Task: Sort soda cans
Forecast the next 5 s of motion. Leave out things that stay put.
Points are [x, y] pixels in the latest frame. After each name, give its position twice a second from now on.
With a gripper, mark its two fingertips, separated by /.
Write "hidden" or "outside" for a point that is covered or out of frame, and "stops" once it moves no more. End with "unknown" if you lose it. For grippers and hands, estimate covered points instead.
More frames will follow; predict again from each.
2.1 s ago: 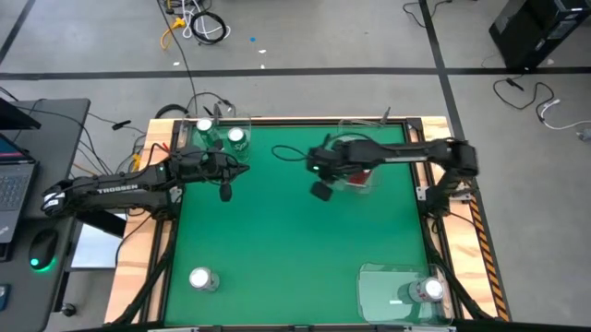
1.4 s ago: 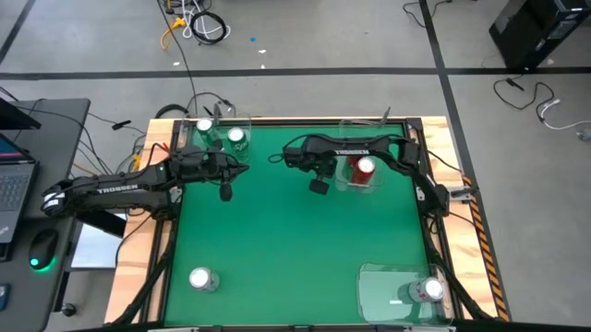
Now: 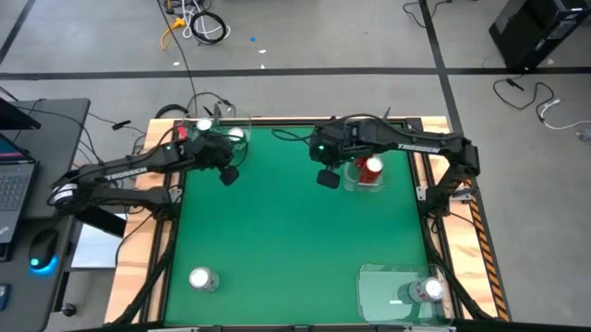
clear plastic bin: [214, 139] [214, 139] [214, 137] [214, 137] [211, 140] [209, 145] [211, 156] [222, 173] [231, 181] [241, 188] [243, 190]
green soda can: [207, 133] [207, 133] [206, 131] [206, 131] [202, 136] [199, 140] hidden hidden hidden [227, 190] [227, 190]
green soda can: [238, 142] [238, 141] [238, 139] [238, 139] hidden hidden hidden hidden hidden [253, 210] [253, 210]
robot's left gripper: [234, 155]/[235, 157] [243, 149]/[249, 158] [238, 161]/[238, 162] [243, 146]/[246, 151] [242, 145]/[247, 153] [241, 164]/[241, 164] [238, 175]/[238, 175] [239, 198]/[239, 198] [245, 220]/[245, 221] [251, 221]/[248, 229] [220, 208]/[220, 209]
robot's right gripper: [323, 158]/[323, 158] [330, 152]/[330, 152] [329, 149]/[329, 149] [328, 149]/[328, 149] [329, 148]/[329, 148] [328, 148]/[328, 148] [328, 149]/[328, 149] [319, 159]/[319, 159] [299, 171]/[299, 171] [297, 177]/[297, 177] [295, 177]/[295, 177]

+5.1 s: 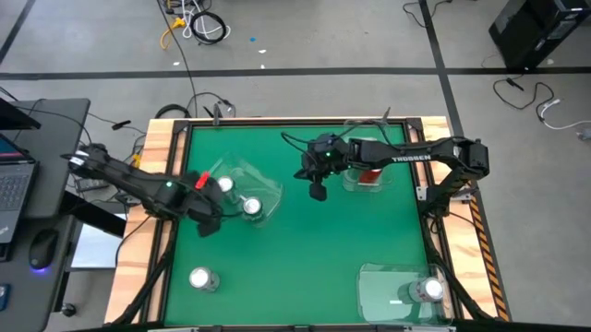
clear plastic bin: [243, 190] [243, 190] [249, 189] [253, 187] [253, 187] [246, 186] [238, 185] [230, 182] [218, 175] [216, 167] [215, 166]
green soda can: [227, 190] [227, 190] [233, 186] [241, 178] [241, 178] [234, 177] [226, 177] [218, 174] [207, 166] [204, 158] [204, 158]
green soda can: [253, 210] [253, 210] [255, 211] [245, 209] [245, 209] [238, 208] [231, 206] [220, 203] [207, 194] [206, 186] [206, 186]
robot's left gripper: [211, 204]/[212, 204] [202, 196]/[202, 196] [214, 184]/[215, 184] [223, 161]/[223, 161] [229, 151]/[229, 151] [249, 184]/[249, 184] [260, 208]/[260, 208] [241, 227]/[241, 227] [227, 210]/[227, 210] [228, 197]/[228, 197] [221, 237]/[221, 237]
robot's right gripper: [295, 177]/[295, 177] [288, 176]/[288, 176] [285, 190]/[285, 190] [281, 200]/[281, 200] [280, 199]/[280, 199] [283, 198]/[283, 198] [263, 194]/[263, 194] [266, 189]/[266, 189] [282, 186]/[282, 186] [285, 186]/[285, 186] [294, 201]/[294, 201]

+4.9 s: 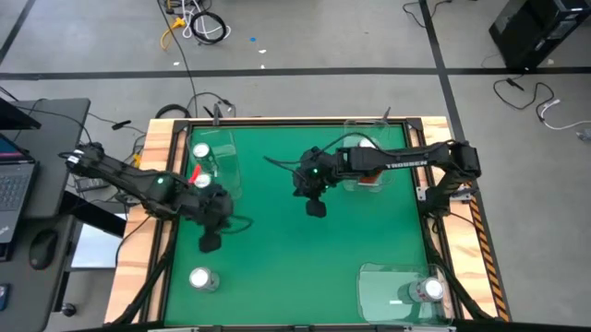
clear plastic bin: [403, 294] [403, 294] [403, 294] [403, 294] [403, 294] [403, 294] [403, 294] [403, 294] [403, 294] [390, 288] [370, 277]
silver soda can: [425, 290] [425, 290] [425, 290] [425, 290] [425, 290] [425, 290] [425, 290] [425, 290] [425, 290] [412, 285] [393, 275]
robot's left gripper: [231, 226]/[231, 227] [203, 270]/[203, 270] [199, 277]/[204, 294] [193, 269]/[204, 294] [194, 266]/[205, 290] [199, 266]/[209, 288] [220, 251]/[224, 270] [238, 235]/[239, 254] [238, 227]/[238, 246] stops
robot's right gripper: [294, 196]/[294, 196] [295, 216]/[295, 216] [298, 228]/[298, 228] [301, 234]/[301, 234] [301, 234]/[301, 234] [303, 234]/[303, 234] [349, 234]/[349, 234] [368, 267]/[366, 259] [367, 286]/[366, 285] [351, 274]/[351, 274] [329, 250]/[329, 250]

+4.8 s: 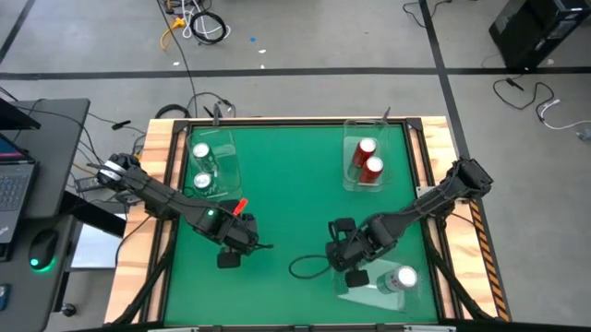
silver soda can: hidden hidden hidden hidden hidden [277, 225] [300, 229] [308, 237] [308, 245] [307, 246] [306, 239]
clear plastic bin: [378, 282] [359, 268] [354, 265] [348, 261] [328, 252] stops
silver soda can: [400, 279] [383, 267] [378, 264] [372, 261] [352, 251] stops
robot's left gripper: [238, 227]/[238, 247] [239, 227]/[238, 246] [242, 226]/[241, 246] [242, 228]/[242, 247] [247, 231]/[247, 250] [272, 208]/[271, 229] [300, 217]/[294, 237] [305, 225]/[296, 242] [306, 234]/[297, 250] [310, 233]/[299, 254] [306, 225]/[296, 245]
robot's right gripper: [339, 259]/[339, 259] [311, 233]/[311, 233] [326, 247]/[326, 247] [312, 241]/[312, 241] [299, 230]/[299, 230] [339, 216]/[339, 216] [351, 214]/[351, 214] stops

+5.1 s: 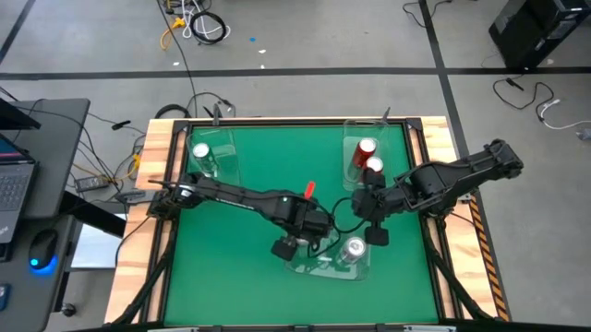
silver soda can: [306, 237] [309, 245] [309, 245] [309, 244] [309, 243] [309, 243] [312, 241] [315, 227] [317, 212] [313, 207] [310, 203]
clear plastic bin: [328, 252] [328, 252] [328, 252] [328, 251] [327, 250] [327, 250] [331, 248] [327, 239] [322, 229] [312, 222] [306, 219]
silver soda can: [352, 251] [352, 251] [352, 251] [352, 251] [352, 251] [352, 251] [356, 249] [347, 250] [336, 252] [319, 248] [309, 245]
robot's left gripper: [304, 221]/[295, 241] [312, 232]/[302, 251] [311, 229]/[302, 250] [304, 219]/[296, 243] [270, 218]/[267, 229] [276, 266]/[276, 267] [289, 268]/[289, 268] [292, 238]/[292, 238] [287, 212]/[287, 212] [284, 195]/[284, 195] [264, 190]/[264, 190]
robot's right gripper: [355, 216]/[355, 216] [356, 214]/[356, 214] [357, 214]/[357, 214] [356, 214]/[356, 214] [360, 217]/[360, 217] [369, 237]/[369, 237] [378, 237]/[378, 237] [375, 230]/[375, 230] [360, 248]/[360, 248] [336, 248]/[336, 248] [331, 242]/[331, 242]

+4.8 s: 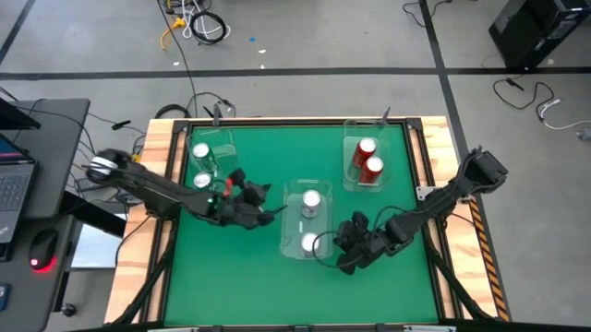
silver soda can: [310, 204] [309, 203] [309, 203] [301, 180] [295, 162] [295, 150] [297, 142] [298, 139] [298, 136] stops
clear plastic bin: [307, 219] [305, 219] [305, 219] [297, 194] [293, 176] [292, 163] [293, 155] [294, 154] stops
silver soda can: [309, 245] [307, 245] [307, 244] [301, 219] [298, 199] [296, 185] [295, 175] [295, 172] [295, 170] stops
robot's left gripper: [271, 185]/[271, 185] [261, 206]/[261, 206] [263, 257]/[263, 257] [273, 259]/[273, 259] [280, 216]/[280, 216] [279, 194]/[279, 194] [277, 184]/[277, 184] [279, 184]/[279, 184] [283, 187]/[283, 187] [285, 196]/[285, 196] [279, 195]/[279, 195]
robot's right gripper: [332, 242]/[332, 242] [321, 262]/[321, 262] [320, 263]/[320, 263] [314, 234]/[314, 234] [306, 215]/[306, 215] [302, 208]/[302, 208] [309, 197]/[309, 197] [313, 186]/[313, 186] [323, 177]/[323, 177] [312, 190]/[312, 190] [307, 179]/[307, 179]

